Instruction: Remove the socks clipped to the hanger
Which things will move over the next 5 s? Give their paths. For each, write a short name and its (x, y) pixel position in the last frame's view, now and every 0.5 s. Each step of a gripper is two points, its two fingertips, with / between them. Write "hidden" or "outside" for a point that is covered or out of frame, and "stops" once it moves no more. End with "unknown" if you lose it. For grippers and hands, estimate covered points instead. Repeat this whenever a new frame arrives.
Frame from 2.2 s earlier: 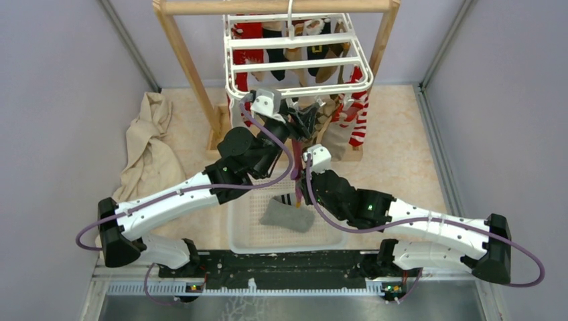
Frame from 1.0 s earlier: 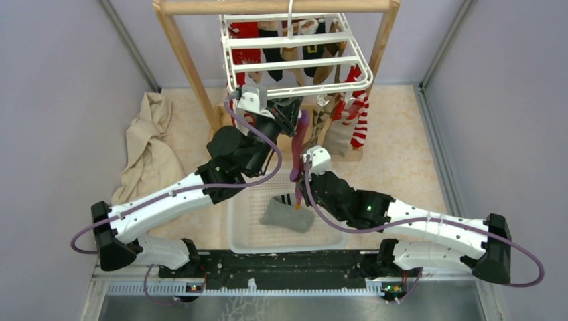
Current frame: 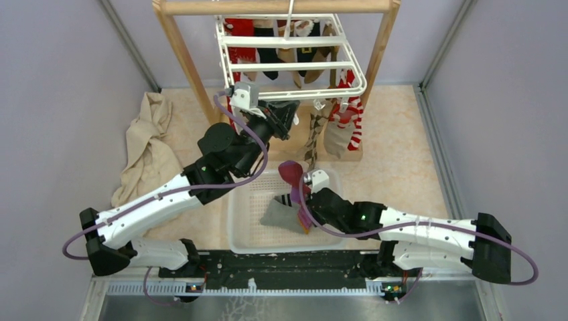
maroon and purple sock: (297, 192) (307, 203) (318, 214) (321, 214) stops
white sock: (238, 115) (238, 114) (238, 114) (247, 121) (257, 126) (263, 132) (267, 134) stops
red and white striped sock: (354, 121) (358, 114) (365, 107) (366, 112) (372, 104) (375, 105) (374, 103) (373, 98) stops
brown argyle sock: (313, 137) (319, 131) (326, 123) (327, 123) (332, 119) (335, 120) (339, 121) stops
robot's left gripper: (296, 100)/(298, 101) (291, 107)/(300, 110) (289, 124)/(314, 135) (283, 137)/(306, 151) (263, 148)/(282, 164) (256, 170)/(276, 181) (260, 170)/(281, 179) (257, 179)/(278, 188) (261, 182)/(281, 191) (265, 183)/(285, 191) (266, 184)/(286, 192)
robot's right gripper: (307, 210)/(308, 210) (323, 215)/(323, 215) (322, 216)/(333, 213) (307, 209)/(332, 202) (299, 199)/(325, 191) (301, 211)/(326, 201) (291, 215)/(314, 202) (281, 215)/(304, 203) (281, 211)/(304, 199) (285, 209)/(308, 198) (288, 212)/(311, 200)

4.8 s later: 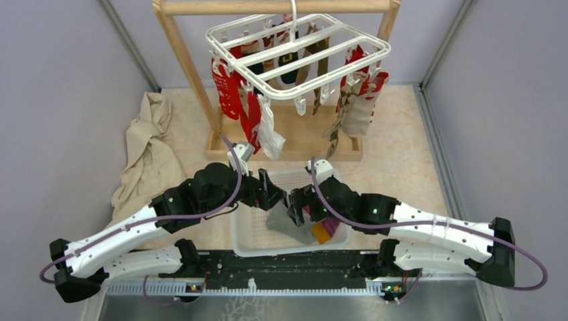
robot's left gripper: (265, 184)/(286, 192) (267, 185)/(287, 193) (264, 185)/(284, 193) (254, 184)/(275, 191) (237, 188)/(259, 191) (240, 187)/(262, 190) (259, 166)/(283, 169) (260, 151)/(286, 151) (267, 141)/(291, 142) (282, 138)/(282, 138) (273, 145)/(273, 145)
robot's right gripper: (288, 212)/(311, 200) (288, 212)/(311, 201) (290, 211)/(313, 201) (287, 184)/(312, 175) (266, 162)/(283, 152) (259, 160)/(280, 149) (292, 170)/(316, 160) (303, 176)/(326, 166) (303, 179)/(327, 168) (304, 179)/(327, 168) (288, 151)/(311, 140)

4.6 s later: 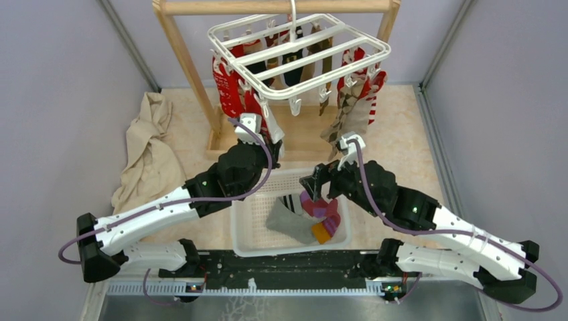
white sock: (272, 126) (269, 128) (267, 129) (265, 131) (261, 131) (257, 130) (256, 129) (282, 127) (307, 121) (305, 130) (298, 130)
brown argyle sock: (342, 118) (343, 116) (345, 114) (347, 113) (343, 112) (338, 112) (336, 113) (348, 115) (355, 113) (350, 120) (355, 112)
robot's left gripper: (280, 140)/(280, 140) (272, 146)/(272, 146) (272, 146)/(272, 146) (271, 146)/(271, 146) (269, 148)/(269, 148) (270, 148)/(270, 148) (271, 148)/(271, 148) (288, 150)/(288, 150) (315, 145)/(315, 145) (313, 149)/(313, 149) (302, 155)/(303, 155)
robot's right gripper: (301, 178)/(324, 167) (285, 140)/(308, 129) (257, 125)/(278, 114) (254, 112)/(277, 104) (246, 109)/(266, 102) (242, 106)/(265, 97) (241, 105)/(263, 97) (300, 87)/(321, 85) (317, 84)/(336, 81) (310, 104)/(327, 99) (306, 113)/(321, 106)

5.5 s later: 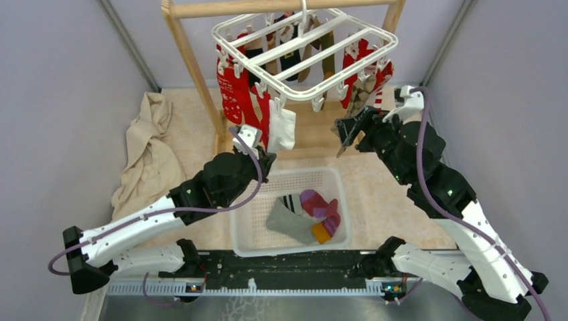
white clip hanger: (304, 51) (304, 52) (300, 48) (296, 48) stops
white sock: (281, 129) (258, 124) (228, 114) (229, 106) (230, 98) (235, 99) (234, 101) (224, 83) stops
red and white striped sock: (380, 87) (376, 96) (361, 118) (351, 121) (342, 125) (341, 124) (326, 130) (292, 137) (291, 145) (300, 144) (309, 137)
brown argyle sock: (355, 114) (346, 117) (314, 135) (302, 135) (290, 134) (294, 133) (295, 131) (263, 124) (258, 122) (262, 121) (264, 120)
robot's left gripper: (273, 153)/(274, 153) (247, 145)/(248, 145) (220, 139)/(222, 139) (208, 136)/(215, 134) (211, 138)/(228, 136) (214, 139)/(229, 138) (235, 149)/(249, 150) (250, 150)/(266, 153) (254, 154)/(268, 157) (281, 174)/(295, 181) (298, 182)/(313, 190)
robot's right gripper: (337, 119)/(359, 120) (353, 128)/(376, 135) (350, 124)/(371, 130) (338, 125)/(358, 128) (321, 128)/(338, 127) (325, 137)/(326, 136) (310, 141)/(310, 141) (278, 147)/(278, 146) (281, 156)/(282, 156) (286, 161)/(286, 161) (298, 153)/(298, 153)

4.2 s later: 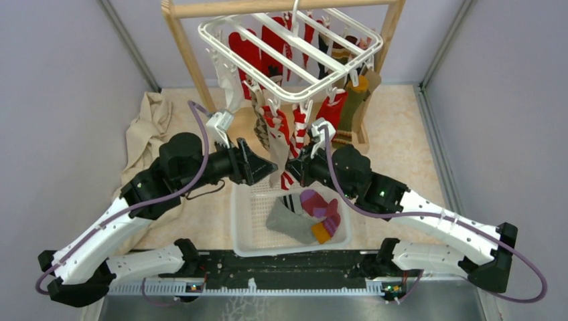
red and white striped sock: (295, 149) (303, 141) (312, 134) stops
robot's left gripper: (264, 162)/(277, 166) (283, 177)/(298, 184) (302, 182)/(318, 190) (294, 173)/(314, 181) (290, 164)/(313, 174) (304, 166)/(305, 166) (302, 167)/(302, 167) (304, 162)/(304, 162) (309, 159)/(309, 159) (314, 154)/(314, 154) (310, 153)/(310, 153)
robot's right gripper: (284, 162)/(284, 162) (296, 152)/(296, 152) (298, 153)/(299, 153) (298, 156)/(298, 156) (296, 158)/(297, 157) (295, 157)/(295, 157) (295, 160)/(310, 154) (313, 149)/(330, 142) (319, 119)/(336, 115) (305, 110)/(321, 106) (316, 107)/(338, 105)

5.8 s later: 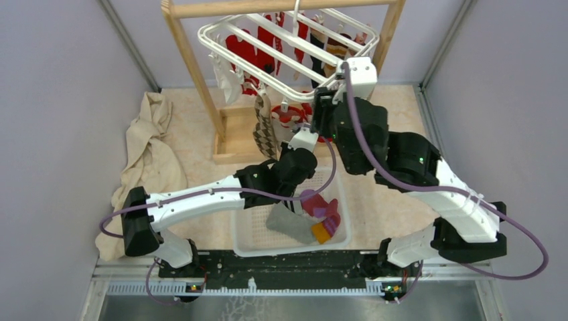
robot's right gripper: (315, 103)/(336, 101) (302, 103)/(326, 101) (303, 101)/(326, 101) (319, 99)/(331, 99) (315, 104)/(321, 103) (311, 105)/(327, 104) (302, 106)/(323, 103) (304, 99)/(333, 97) (296, 97)/(325, 95) (301, 95)/(323, 94) (312, 95)/(314, 95)

